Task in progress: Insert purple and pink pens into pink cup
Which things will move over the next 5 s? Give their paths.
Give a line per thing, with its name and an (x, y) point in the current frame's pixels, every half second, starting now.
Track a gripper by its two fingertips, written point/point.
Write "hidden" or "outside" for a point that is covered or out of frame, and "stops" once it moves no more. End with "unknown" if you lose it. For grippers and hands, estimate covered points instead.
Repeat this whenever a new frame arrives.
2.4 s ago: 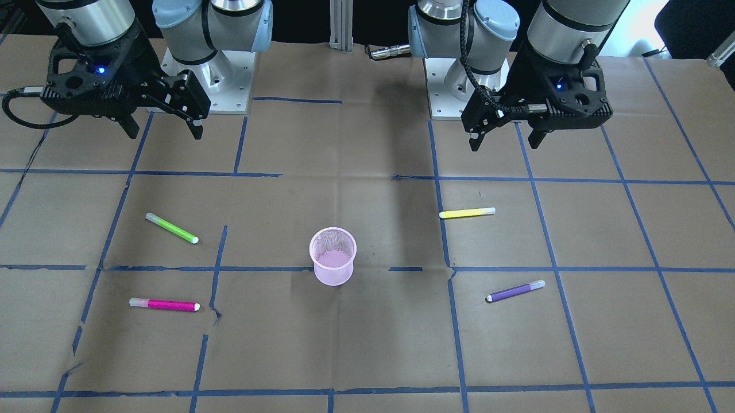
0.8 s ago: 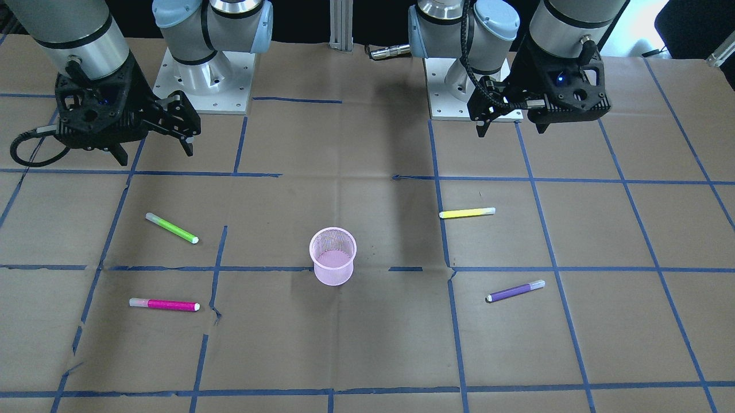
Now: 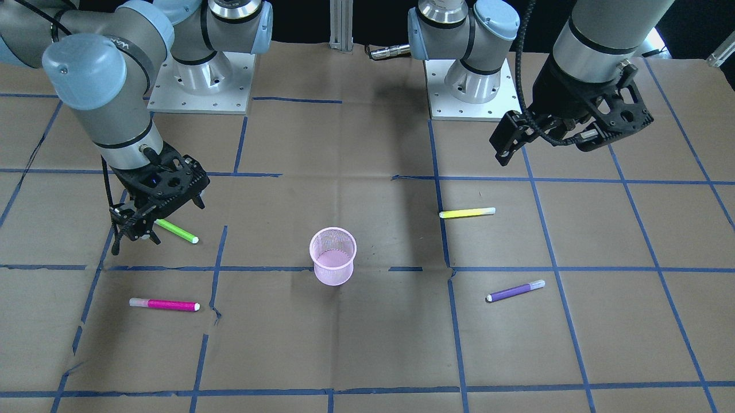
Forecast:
pink pen: (164, 305) (164, 305) (164, 305) (164, 305) (164, 305) (164, 305) (164, 305) (164, 305) (164, 305) (180, 292) (197, 278)
robot's left gripper: (547, 145)/(501, 163) (543, 168)/(523, 208) (527, 182)/(523, 227) (515, 198)/(530, 245) (521, 229)/(542, 273) (516, 243)/(533, 287) (517, 266)/(531, 308) (513, 278)/(526, 319) (504, 277)/(518, 318) (503, 274)/(517, 313) (503, 270)/(517, 310)
robot's right gripper: (199, 207)/(157, 238) (186, 239)/(159, 278) (186, 264)/(168, 305) (198, 282)/(183, 322) (196, 289)/(182, 327) (194, 294)/(184, 323) (194, 292)/(184, 320) (195, 292)/(185, 318) (192, 300)/(189, 310) (187, 304)/(183, 312) (211, 285)/(206, 294)

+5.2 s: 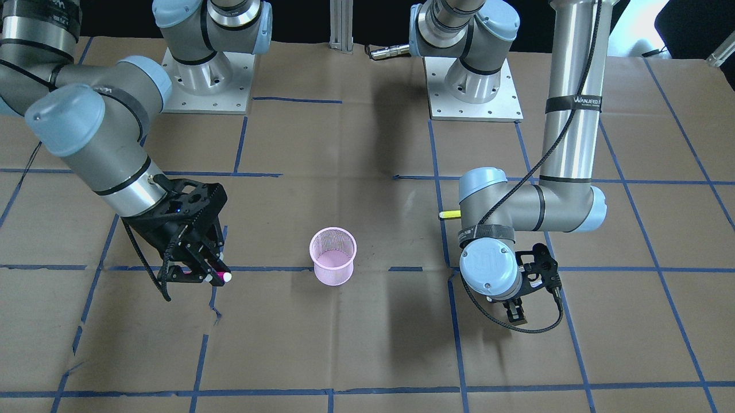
pink pen: (203, 273) (259, 257) (313, 242) (328, 244) (342, 245) (344, 242) (345, 238) (342, 242) (335, 253) stops
purple pen: hidden hidden hidden hidden (532, 276) (533, 249) (535, 222) (525, 211) (507, 213) (499, 213) (484, 216)
robot's left gripper: (503, 271)/(517, 309) (507, 278)/(515, 302) (509, 285)/(513, 296) (511, 286)/(514, 293) (525, 275)/(528, 282) (541, 242)/(543, 250) (533, 212)/(535, 220) (519, 206)/(520, 214) (498, 209)/(498, 217) (493, 209)/(494, 217) (491, 210)/(492, 218)
robot's right gripper: (227, 272)/(222, 281) (283, 244)/(278, 253) (341, 226)/(337, 235) (366, 230)/(364, 238) (364, 233)/(362, 241) (372, 224)/(370, 232) (372, 221)/(370, 229) (363, 229)/(360, 237) (363, 220)/(353, 246) (349, 222)/(328, 263) (267, 214)/(225, 250)

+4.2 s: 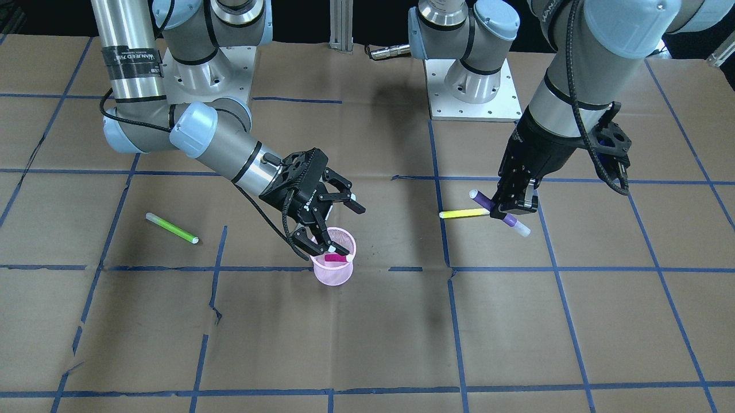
purple pen: (500, 213) (499, 213) (472, 218) (442, 223) (398, 231) (346, 242) (332, 242) (323, 243) (326, 247) stops
robot's left gripper: (495, 209)/(495, 217) (493, 209)/(494, 217) (483, 212)/(484, 220) (447, 217)/(449, 226) (394, 227)/(397, 235) (341, 238)/(344, 247) (313, 240)/(315, 249) (316, 236)/(318, 244) (315, 231)/(317, 238) (320, 226)/(327, 250) (338, 220)/(349, 257)
robot's right gripper: (362, 214)/(347, 251) (327, 224)/(300, 265) (227, 198)/(175, 225) (178, 147)/(118, 147) (180, 121)/(120, 117) (194, 128)/(137, 127) (199, 128)/(142, 127) (203, 125)/(145, 127) (204, 109)/(146, 115) (197, 111)/(138, 114) (194, 115)/(133, 116)

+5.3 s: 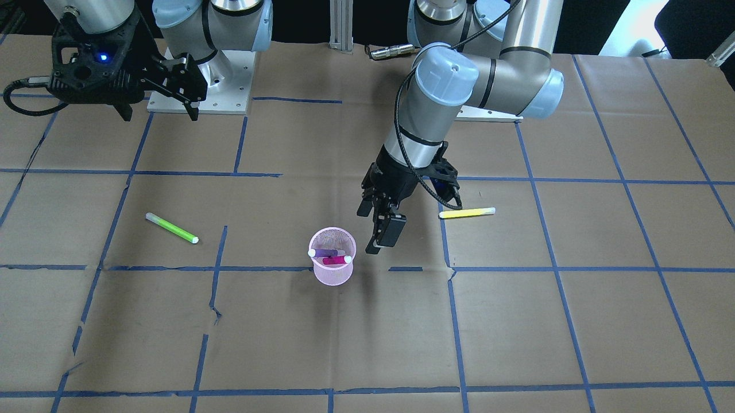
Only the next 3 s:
robot's left gripper: (370, 213)/(376, 247) (444, 179)/(430, 208) (493, 173)/(459, 195) (508, 170)/(460, 181) (507, 154)/(456, 157) (525, 135)/(473, 136) (527, 135)/(475, 136)

